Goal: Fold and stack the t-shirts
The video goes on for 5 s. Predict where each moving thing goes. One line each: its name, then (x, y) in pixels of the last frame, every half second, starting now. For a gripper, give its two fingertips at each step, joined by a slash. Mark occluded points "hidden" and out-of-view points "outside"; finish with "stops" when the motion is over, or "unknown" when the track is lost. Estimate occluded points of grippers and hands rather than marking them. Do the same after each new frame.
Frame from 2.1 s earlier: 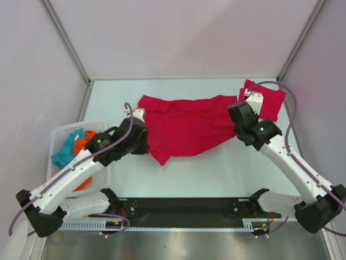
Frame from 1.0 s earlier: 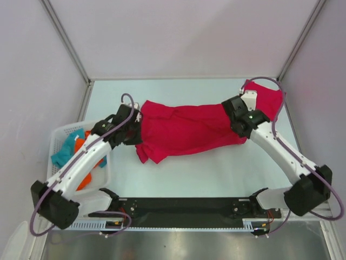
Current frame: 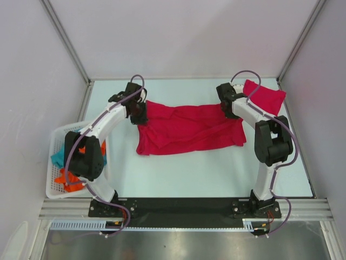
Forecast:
robot's left gripper: (146, 125)/(146, 125) (139, 128)/(150, 126) (133, 131)/(150, 128) (137, 152)/(155, 152) (137, 153)/(154, 152) (146, 153)/(147, 153) (141, 146)/(141, 146) (138, 147)/(138, 147) (135, 146)/(135, 146) (130, 145)/(130, 145) (125, 142)/(125, 142)
robot's right gripper: (238, 118)/(238, 118) (236, 118)/(240, 118) (231, 120)/(236, 121) (228, 131)/(233, 131) (231, 129)/(236, 129) (234, 128)/(239, 129) (236, 130)/(240, 130) (232, 131)/(240, 131) (234, 137)/(239, 137) (240, 142)/(240, 142) (256, 139)/(256, 139)

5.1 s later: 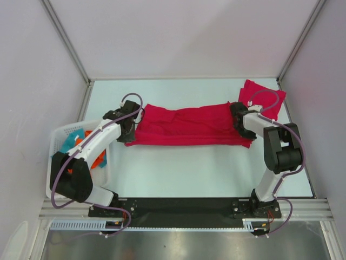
robot's left gripper: (125, 142)/(125, 142) (112, 143)/(131, 144) (113, 137)/(133, 138) (121, 133)/(140, 134) (122, 134)/(141, 135) (122, 134)/(140, 135) (121, 137)/(140, 137) (121, 137)/(140, 137) (120, 137)/(139, 138) (120, 139)/(139, 140) (120, 142)/(139, 143)
robot's right gripper: (256, 139)/(256, 139) (250, 139)/(255, 139) (246, 128)/(253, 129) (246, 138)/(252, 138) (239, 142)/(244, 142) (241, 147)/(247, 147) (245, 146)/(252, 147) (244, 140)/(250, 140) (244, 144)/(248, 144) (243, 144)/(243, 144) (246, 149)/(246, 149)

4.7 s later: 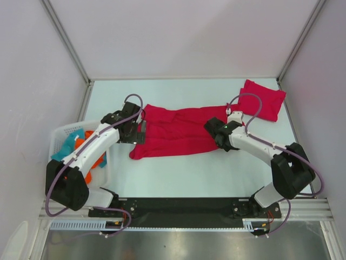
robot's left gripper: (120, 142)/(140, 143) (120, 142)/(139, 143) (129, 122)/(148, 124) (141, 103)/(159, 105) (134, 106)/(152, 107) (135, 110)/(152, 112) (136, 113)/(153, 115) (138, 116)/(152, 117) (147, 117)/(147, 117) (140, 116)/(151, 117) (143, 117)/(151, 117)
robot's right gripper: (241, 144)/(241, 144) (241, 149)/(251, 150) (240, 129)/(248, 131) (237, 115)/(244, 116) (238, 112)/(245, 113) (234, 113)/(241, 114) (233, 114)/(237, 115) (235, 115)/(235, 115) stops

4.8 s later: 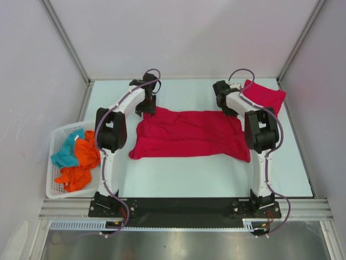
robot's left gripper: (142, 116)/(151, 117) (147, 118)/(148, 118) (147, 115)/(147, 115) (144, 111)/(144, 111) (145, 113)/(145, 113) (144, 112)/(148, 112) (145, 112)/(145, 112) (144, 105)/(144, 105) (141, 106)/(141, 106) (135, 116)/(135, 116) (134, 123)/(134, 123)
robot's right gripper: (237, 116)/(237, 116) (238, 112)/(238, 112) (238, 112)/(238, 112) (242, 108)/(242, 108) (242, 110)/(242, 110) (242, 110)/(242, 110) (242, 110)/(242, 110) (244, 99)/(244, 99) (244, 105)/(244, 105) (250, 118)/(250, 118) (254, 118)/(254, 118)

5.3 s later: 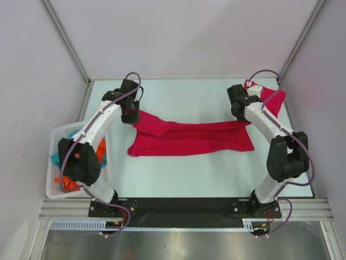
robot's left gripper: (135, 124)/(135, 124) (135, 133)/(135, 133) (126, 137)/(143, 137) (129, 129)/(146, 129) (134, 130)/(150, 130) (137, 131)/(153, 131) (138, 134)/(155, 135) (140, 129)/(157, 129) (142, 132)/(158, 133) (139, 138)/(156, 139) (141, 123)/(158, 124)
robot's right gripper: (255, 120)/(255, 120) (254, 124)/(254, 124) (247, 127)/(252, 128) (243, 120)/(248, 120) (234, 128)/(239, 128) (223, 136)/(227, 136) (218, 148)/(223, 147) (209, 136)/(214, 135) (206, 135)/(210, 134) (204, 139)/(208, 138) (206, 132)/(211, 131)

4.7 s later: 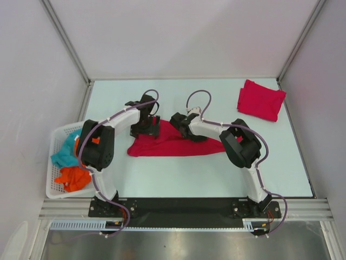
robot's left gripper: (139, 138)/(155, 138) (143, 120)/(160, 120) (153, 123)/(170, 125) (152, 125)/(169, 127) (151, 129)/(168, 131) (151, 129)/(168, 130) (150, 129)/(167, 131) (150, 130)/(167, 132) (149, 128)/(166, 130) (148, 130)/(165, 132) (154, 135)/(171, 137)
robot's right gripper: (204, 139)/(208, 138) (209, 126)/(215, 126) (229, 128)/(236, 129) (238, 127)/(245, 129) (245, 125)/(252, 127) (242, 127)/(248, 128) (242, 131)/(242, 131) (235, 117)/(235, 117) (224, 112)/(224, 112) (227, 116)/(227, 116) (226, 115)/(226, 115)

